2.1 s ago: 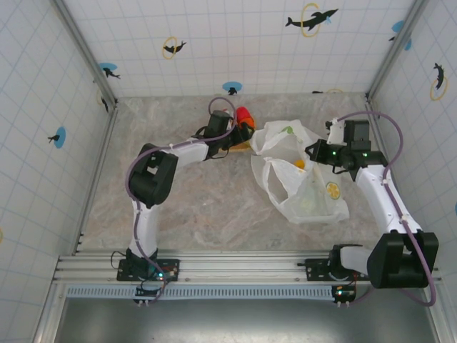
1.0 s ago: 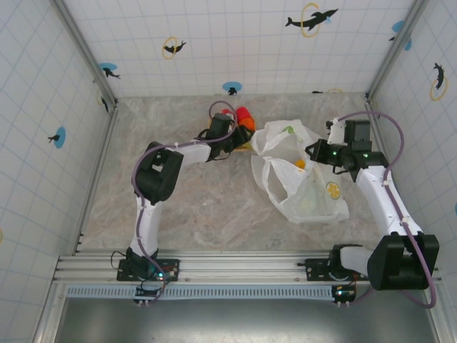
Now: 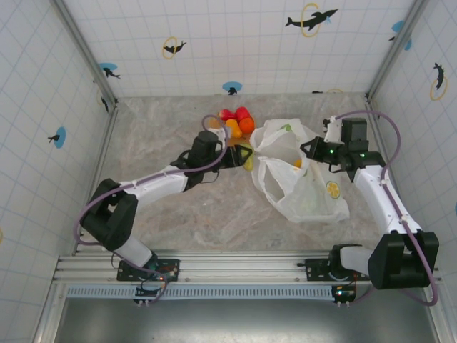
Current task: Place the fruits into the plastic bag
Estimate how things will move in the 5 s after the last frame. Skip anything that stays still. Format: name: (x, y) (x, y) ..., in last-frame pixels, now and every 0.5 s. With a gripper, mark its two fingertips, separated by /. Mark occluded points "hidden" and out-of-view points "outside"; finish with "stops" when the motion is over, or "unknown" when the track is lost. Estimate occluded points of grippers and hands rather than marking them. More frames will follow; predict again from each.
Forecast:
white plastic bag: (298, 173) (298, 172) (296, 173) (297, 173) (299, 174) (300, 174) (299, 174) (298, 174) (298, 174) (296, 164) (291, 167)
yellow-green fruit: (246, 157) (268, 159) (277, 159) hidden hidden hidden hidden hidden hidden (295, 179) hidden
yellow lemon: (298, 164) (294, 164) (288, 162) (289, 162) (291, 163) (291, 163) (292, 163) (292, 163) (293, 163) hidden hidden
robot's left gripper: (239, 154)/(251, 152) (266, 162)/(278, 164) (270, 160)/(282, 162) (281, 161)/(294, 162) (286, 170)/(301, 171) (273, 162)/(290, 165) (249, 173)/(265, 178) (241, 186)/(256, 186) (261, 182)/(261, 182) (270, 177)/(270, 177) (256, 177)/(262, 178)
robot's right gripper: (301, 147)/(301, 147) (282, 149)/(282, 149) (291, 148)/(291, 148) (293, 150)/(293, 150) (297, 150)/(297, 150) (301, 151)/(301, 151) (302, 151)/(302, 151) (301, 152)/(301, 152) (306, 154)/(306, 154) (323, 140)/(323, 140) (316, 142)/(316, 142)

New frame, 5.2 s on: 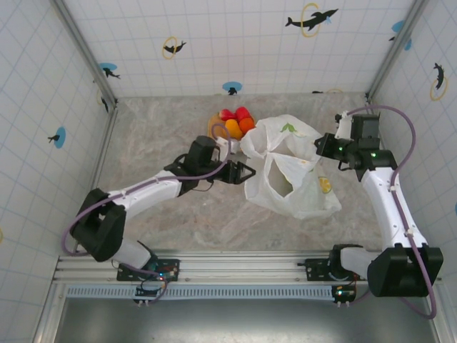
yellow-orange pear: (232, 129) (233, 130) (233, 130) (233, 130) (233, 130) (233, 131) (229, 134) (221, 141) (225, 153) (239, 163) (245, 165)
strawberry: (226, 115) (226, 115) (226, 115) (226, 115) (226, 115) (226, 115) (228, 121) (230, 128) stops
robot's left gripper: (243, 170)/(255, 173) (210, 141)/(226, 138) (214, 137)/(231, 131) (220, 130)/(236, 123) (222, 127)/(238, 121) (226, 129)/(239, 123) (224, 130)/(236, 126) (210, 140)/(222, 136) (217, 147)/(229, 146) (239, 160)/(251, 163) (232, 156)/(246, 159)
robot's right gripper: (315, 142)/(315, 142) (314, 141)/(314, 141) (313, 141)/(313, 141) (312, 143)/(312, 143) (312, 143)/(312, 143) (313, 143)/(313, 143) (312, 145)/(312, 145) (312, 144)/(312, 144) (310, 141)/(310, 141) (302, 142)/(302, 142) (300, 140)/(300, 140)

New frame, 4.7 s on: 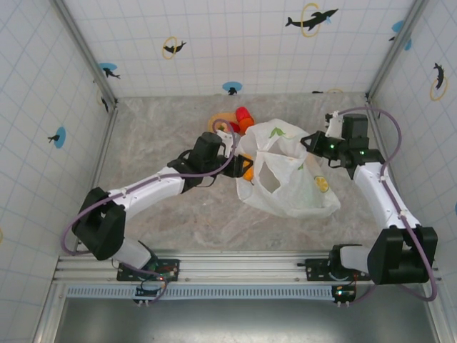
yellow-orange pear: (246, 168) (246, 165) (267, 178) hidden (275, 179) stops
robot's left gripper: (239, 160)/(252, 163) (238, 157)/(252, 159) (260, 170)/(273, 172) (279, 162)/(291, 164) (279, 159)/(296, 162) (262, 152)/(279, 158) (226, 160)/(244, 162) (210, 138)/(231, 142) (216, 130)/(235, 140) (220, 125)/(236, 136) (225, 126)/(236, 133)
robot's right gripper: (301, 140)/(301, 140) (295, 139)/(295, 139) (293, 143)/(293, 143) (297, 142)/(297, 142) (300, 148)/(300, 148) (306, 153)/(306, 153) (306, 154)/(306, 154) (309, 153)/(309, 153) stops

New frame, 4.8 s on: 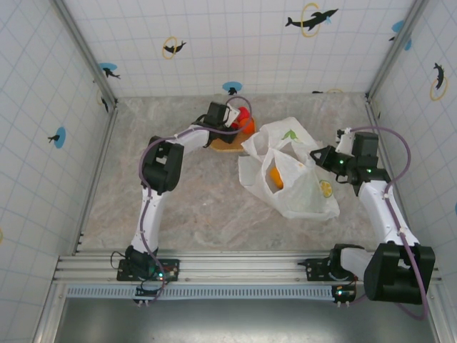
strawberry: (231, 126) (228, 130) (229, 137) (237, 150) (244, 162) (261, 161) (280, 155) (286, 156) (288, 155) stops
robot's left gripper: (223, 124)/(236, 134) (225, 126)/(236, 133) (219, 125)/(231, 132) (212, 129)/(225, 134) (232, 157)/(244, 163) (258, 161)/(268, 168) (278, 158)/(289, 160) (282, 154)/(296, 155) (278, 152)/(295, 155) (265, 158)/(284, 162) (248, 160)/(266, 165)
robot's right gripper: (311, 153)/(311, 153) (311, 152)/(311, 152) (311, 152)/(311, 152) (311, 151)/(311, 151) (308, 148)/(308, 148) (301, 149)/(301, 149) (301, 148)/(301, 148) (304, 147)/(304, 147) (306, 147)/(306, 147) (309, 146)/(309, 146) (311, 148)/(311, 148)

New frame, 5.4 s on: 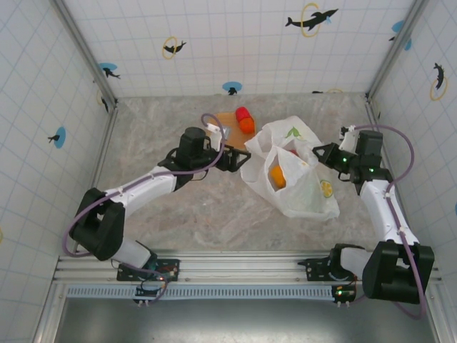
orange tangerine: (246, 125) (247, 126) (247, 127) (247, 127) (246, 128) (247, 134) (249, 149) (254, 163) (266, 172) (278, 181) (284, 186)
robot's left gripper: (234, 150)/(250, 156) (221, 134)/(241, 133) (233, 129)/(250, 124) (239, 125)/(257, 121) (242, 124)/(254, 121) (238, 128)/(248, 126) (219, 141)/(229, 139) (257, 153)/(266, 154) (285, 168)/(295, 170) (286, 167)/(300, 172) (270, 153)/(286, 159)

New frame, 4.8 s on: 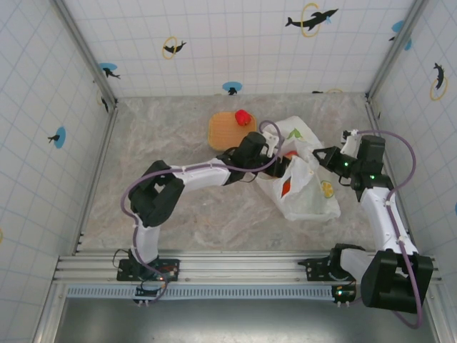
red fruit: (243, 117) (243, 117) (243, 117) (243, 117) (243, 117) (242, 117) (241, 118) (234, 118) (231, 131) (247, 157) (268, 169)
robot's left gripper: (281, 161)/(296, 167) (253, 149)/(271, 157) (224, 137)/(246, 143) (219, 128)/(240, 126) (230, 121)/(250, 117) (237, 117)/(253, 113) (240, 116)/(250, 114) (233, 115)/(243, 113) (216, 130)/(227, 128) (247, 156)/(257, 157) (272, 165)/(282, 168)

